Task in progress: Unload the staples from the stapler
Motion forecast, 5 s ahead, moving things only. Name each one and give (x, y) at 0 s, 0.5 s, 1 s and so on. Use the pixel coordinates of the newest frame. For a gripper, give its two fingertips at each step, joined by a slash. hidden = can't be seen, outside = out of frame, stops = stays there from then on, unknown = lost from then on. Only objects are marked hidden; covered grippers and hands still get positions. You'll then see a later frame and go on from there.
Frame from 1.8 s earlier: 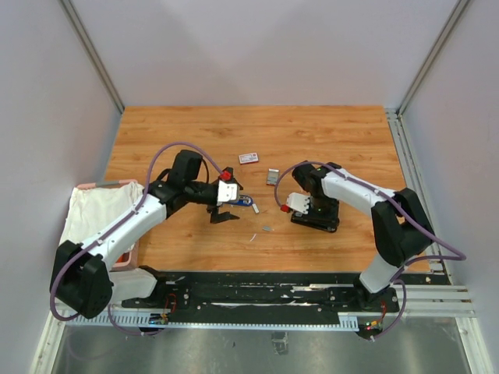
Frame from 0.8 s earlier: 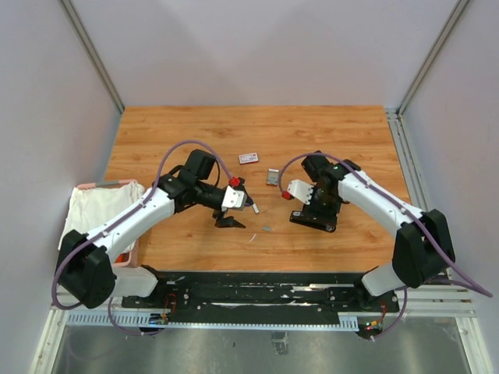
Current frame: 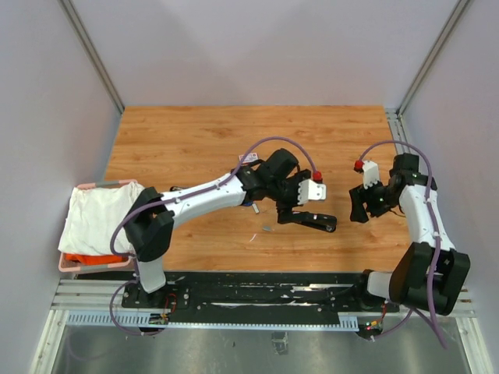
black stapler: (313, 221) (313, 221) (313, 221) (317, 214) (321, 206) (321, 202) (320, 203) stops
robot's left gripper: (303, 195)/(302, 222) (324, 209)/(324, 232) (326, 217)/(326, 225) (327, 216)/(327, 223) (329, 198)/(331, 205) (327, 194)/(328, 201) (326, 194)/(328, 201) (326, 194)/(327, 200) (325, 193)/(326, 200) (325, 196)/(326, 203) (325, 187)/(329, 210)
robot's right gripper: (352, 218)/(366, 210) (354, 219)/(361, 217) (356, 215)/(363, 212) (355, 214)/(362, 212) (351, 206)/(358, 204) (348, 196)/(355, 195) (344, 197)/(349, 198) (341, 198)/(344, 200) (334, 198)/(335, 200) (327, 199)/(327, 199) (328, 199)/(328, 199)

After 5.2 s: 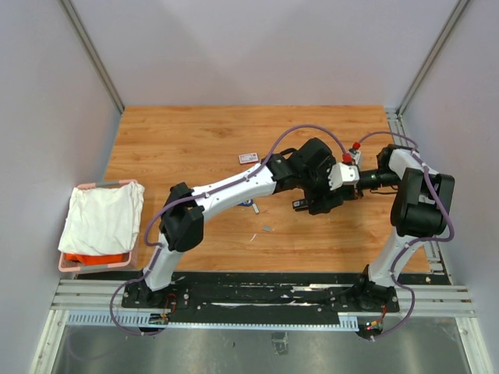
black stapler: (317, 203) (317, 203) (319, 201) (320, 195) (320, 184) (317, 173) (317, 177) (320, 181) stops
robot's left gripper: (326, 185)/(330, 212) (333, 187)/(337, 208) (330, 195)/(332, 202) (328, 183)/(330, 190) (322, 165)/(324, 172) (295, 155)/(296, 161) (266, 171)/(269, 179) (255, 165)/(264, 182) (295, 170)/(299, 199) (313, 175)/(316, 204) (319, 181)/(320, 202)
robot's right gripper: (328, 198)/(328, 198) (328, 198)/(328, 198) (330, 197)/(330, 197) (333, 191)/(333, 192) (337, 183)/(336, 183) (348, 175)/(348, 176) (356, 174)/(356, 175) (357, 175)/(357, 175) (356, 176)/(356, 176) (354, 178)/(354, 178) (352, 178)/(352, 179)

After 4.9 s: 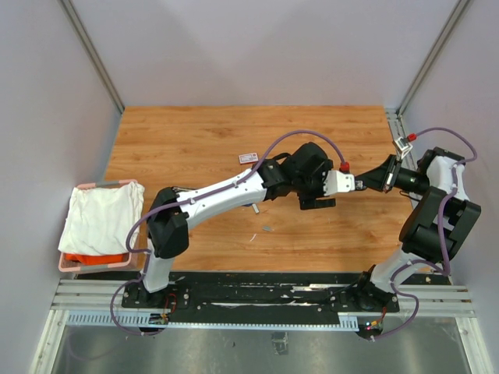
black stapler: (319, 184) (316, 185) (308, 192) (282, 208) (238, 222) (223, 221) (214, 221) stops
robot's left gripper: (319, 180)/(321, 204) (319, 186)/(319, 192) (309, 193)/(309, 200) (282, 208)/(282, 215) (238, 219)/(238, 226) (223, 217)/(223, 224) (216, 218)/(216, 224) (214, 214)/(214, 220) (212, 216)/(212, 224) (211, 209)/(210, 231) (206, 185)/(212, 213)
robot's right gripper: (353, 178)/(353, 179) (352, 179)/(352, 180) (352, 176)/(352, 178) (352, 177)/(352, 179) (353, 182)/(355, 184) (355, 184)/(365, 185) (351, 184)/(361, 183) (350, 184)/(360, 184) (346, 185)/(357, 183) (340, 187)/(353, 183) (315, 191)/(327, 176)

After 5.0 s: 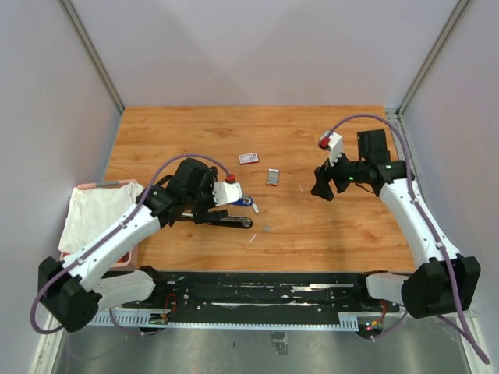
robot's left gripper: (205, 183)/(212, 211) (171, 178)/(193, 198) (163, 175)/(188, 192) (161, 179)/(187, 195) (162, 179)/(188, 195) (158, 172)/(182, 189) (170, 181)/(191, 201) (191, 201)/(203, 225) (204, 202)/(213, 226) (210, 202)/(215, 222) (212, 207)/(214, 222)
robot's right gripper: (311, 191)/(323, 176) (277, 206)/(283, 190) (271, 218)/(275, 205) (264, 221)/(266, 209) (267, 221)/(269, 207) (281, 220)/(283, 202) (284, 218)/(286, 198) (274, 203)/(272, 181) (271, 198)/(270, 177) (276, 193)/(274, 171) (278, 191)/(277, 169)

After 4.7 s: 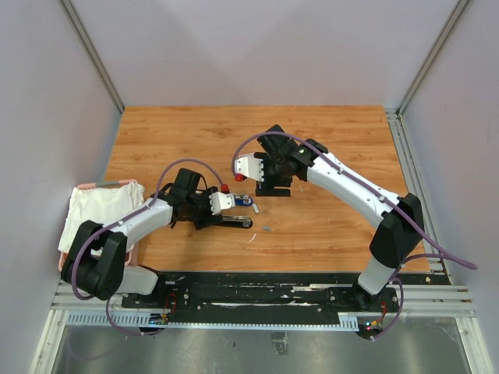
robot's left gripper: (212, 206)/(215, 223) (213, 210)/(214, 225) (214, 210)/(214, 217) (210, 212)/(211, 218) (210, 214)/(210, 227) (209, 191)/(212, 217) (198, 182)/(205, 210) (176, 186)/(196, 208) (169, 190)/(193, 206) (167, 188)/(191, 203) (166, 186)/(190, 201)
robot's right gripper: (276, 191)/(275, 169) (280, 189)/(279, 166) (282, 187)/(282, 165) (283, 187)/(282, 165) (283, 187)/(282, 165) (285, 189)/(284, 164) (290, 200)/(288, 177) (282, 219)/(285, 200) (267, 223)/(269, 204) (263, 225)/(264, 208) (264, 223)/(265, 206)

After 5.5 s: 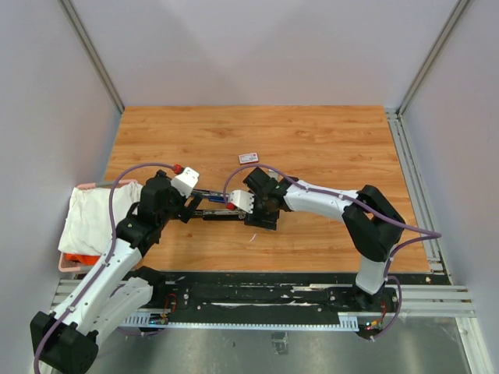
robot's right gripper: (265, 227)/(267, 210) (266, 227)/(267, 213) (266, 222)/(266, 220) (270, 210)/(270, 210) (270, 207)/(271, 203) (270, 224)/(271, 209) (269, 224)/(269, 214) (269, 221)/(270, 214) (269, 220)/(269, 215) (268, 217)/(268, 217) (266, 207)/(267, 207)

